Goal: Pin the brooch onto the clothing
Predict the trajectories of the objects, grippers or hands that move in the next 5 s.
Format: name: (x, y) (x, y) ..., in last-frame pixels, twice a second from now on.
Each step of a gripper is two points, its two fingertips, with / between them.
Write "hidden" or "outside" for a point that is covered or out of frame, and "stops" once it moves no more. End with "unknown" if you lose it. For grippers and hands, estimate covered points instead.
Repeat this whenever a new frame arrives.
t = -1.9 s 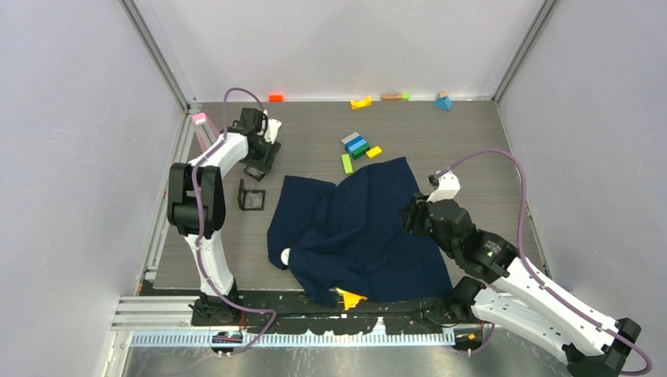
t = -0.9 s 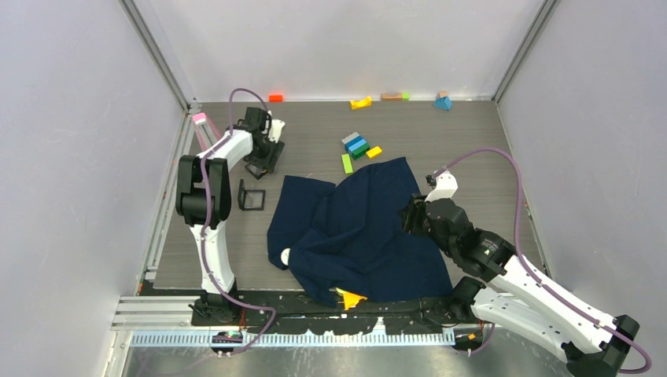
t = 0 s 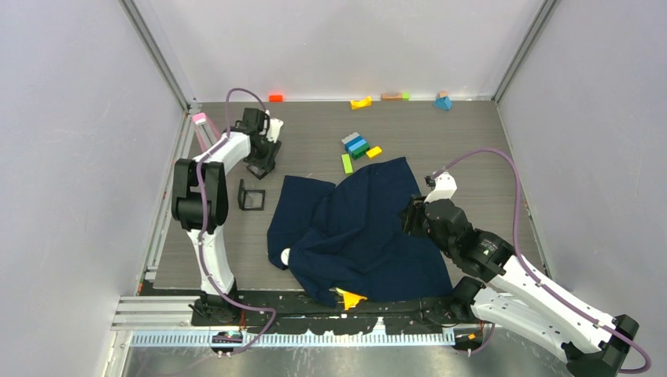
round white brooch: hidden hidden (342, 206) (344, 214) (345, 220) (345, 220) (347, 220) (346, 222) (339, 228) (343, 228) (340, 233)
robot's left gripper: (258, 165)/(269, 169) (269, 174)/(280, 178) (314, 187)/(324, 193) (340, 218)/(347, 229) (339, 218)/(347, 228) (339, 218)/(347, 229) (335, 216)/(348, 234) (313, 207)/(339, 223) (313, 220)/(339, 218) (326, 226)/(341, 222) (338, 225)/(340, 224)
robot's right gripper: (399, 214)/(412, 213) (398, 215)/(410, 214) (381, 217)/(394, 219) (356, 212)/(364, 216) (349, 217)/(354, 220) (344, 220)/(348, 222) (346, 222)/(346, 222) (354, 219)/(354, 219) (341, 231)/(341, 231) stops

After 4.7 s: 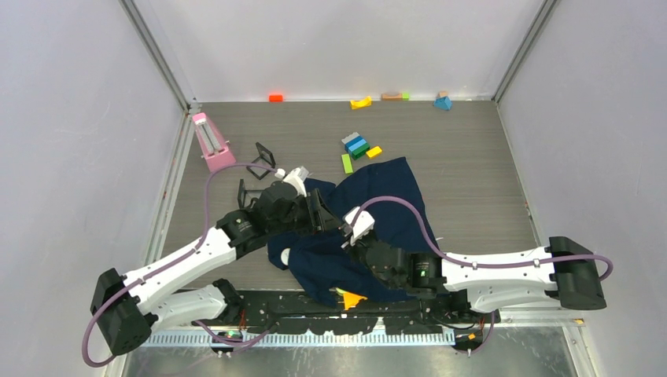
round white brooch: (345, 228) (338, 235) (332, 218) (333, 235) (329, 217) (321, 204) (319, 201) (322, 200) (337, 202) (341, 228) (336, 249)
robot's left gripper: (330, 225)/(341, 223) (339, 226)/(340, 225) (326, 217)/(327, 217) (328, 231)/(328, 232) (324, 221)/(324, 221) (314, 203)/(314, 203) (312, 201)/(313, 201) (312, 200)/(312, 200) (313, 203)/(326, 206) (317, 213)/(329, 229) (333, 242)/(334, 246)
robot's right gripper: (340, 228)/(341, 228) (339, 234)/(343, 231) (355, 215)/(375, 205) (344, 234)/(349, 227) (340, 228)/(344, 224) (331, 214)/(332, 214) (323, 209)/(324, 208) (321, 203)/(322, 203) (333, 198)/(333, 198) (345, 231)/(345, 231) (342, 250)/(342, 250)

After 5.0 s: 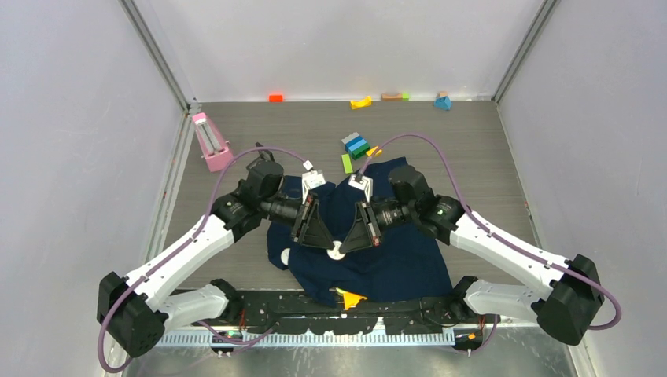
round white brooch: (336, 250) (337, 252) (335, 234) (335, 224) (336, 223) (333, 224) (325, 227) (311, 230) (300, 248) stops
robot's left gripper: (334, 242)/(335, 246) (335, 250)/(336, 251) (333, 235)/(333, 235) (332, 222)/(332, 223) (334, 222)/(334, 223) (333, 223)/(333, 224) (329, 227)/(329, 228) (309, 224)/(310, 224) (297, 249)/(298, 249) stops
robot's right gripper: (341, 250)/(341, 250) (342, 252)/(342, 252) (346, 246)/(349, 239) (341, 233)/(343, 230) (337, 227)/(338, 226) (333, 229)/(334, 229) (341, 225)/(348, 222) (343, 239)/(354, 234) (318, 268)/(330, 259) (320, 252)/(328, 245) (324, 253)/(324, 253)

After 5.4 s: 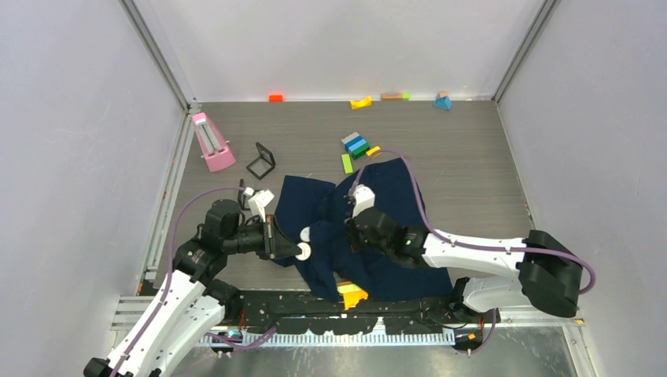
robot's right gripper: (345, 233)/(345, 233) (345, 237)/(359, 231) (328, 249)/(342, 243) (315, 252)/(328, 247) (312, 254)/(323, 249) (316, 252)/(316, 252) (316, 252)/(316, 252) (315, 251)/(315, 251) (316, 250)/(316, 250) (314, 252)/(314, 252) (311, 254)/(312, 254)

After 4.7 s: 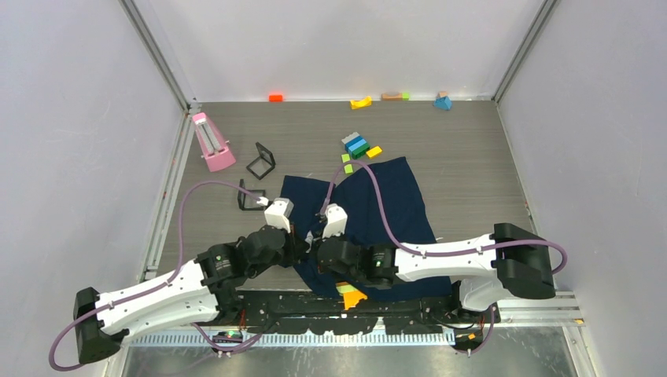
round white brooch: (308, 244) (311, 242) (316, 242) (320, 239) stops
robot's left gripper: (307, 243)/(308, 243) (310, 243)/(311, 243) (313, 241)/(314, 241) (319, 238)/(319, 238) (320, 236)/(321, 236) (321, 235)/(322, 235) (321, 235)/(322, 235) (320, 230)/(320, 230) (320, 238)/(320, 238) stops
robot's right gripper: (312, 252)/(312, 252) (310, 259)/(316, 255) (326, 240)/(344, 230) (337, 244)/(350, 234) (322, 259)/(331, 250) (321, 258)/(322, 257) (317, 260)/(318, 260) (329, 258)/(337, 247) (335, 253)/(344, 238) (324, 251)/(330, 239) (320, 247)/(324, 240)

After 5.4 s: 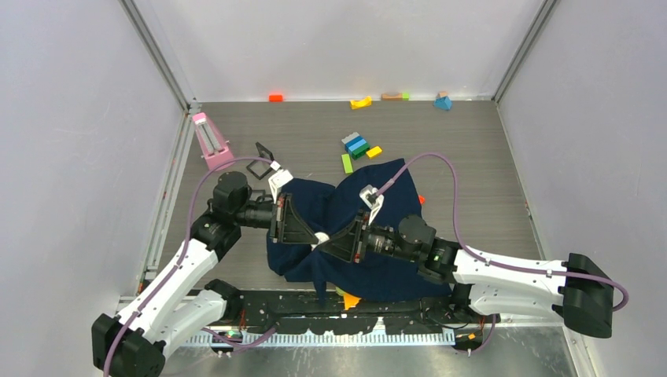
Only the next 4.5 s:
round white brooch: (321, 240) (322, 235) (322, 231) (324, 231) (326, 231) (319, 236) (305, 245) (291, 262) (287, 268) (287, 268)
robot's left gripper: (318, 240)/(318, 240) (319, 237)/(319, 238) (320, 233)/(320, 233) (320, 232)/(320, 233) (321, 233)/(321, 234) (321, 236)/(321, 236) (303, 235)/(318, 244) (284, 194)/(312, 195) (271, 187)/(298, 185) (282, 180)/(299, 178)
robot's right gripper: (320, 244)/(322, 241) (321, 240)/(323, 238) (323, 233)/(325, 233) (324, 232)/(327, 232) (327, 233)/(329, 232) (338, 228)/(344, 227) (366, 198)/(388, 196) (392, 178)/(413, 183) (392, 164)/(411, 169) (393, 163)/(409, 167)

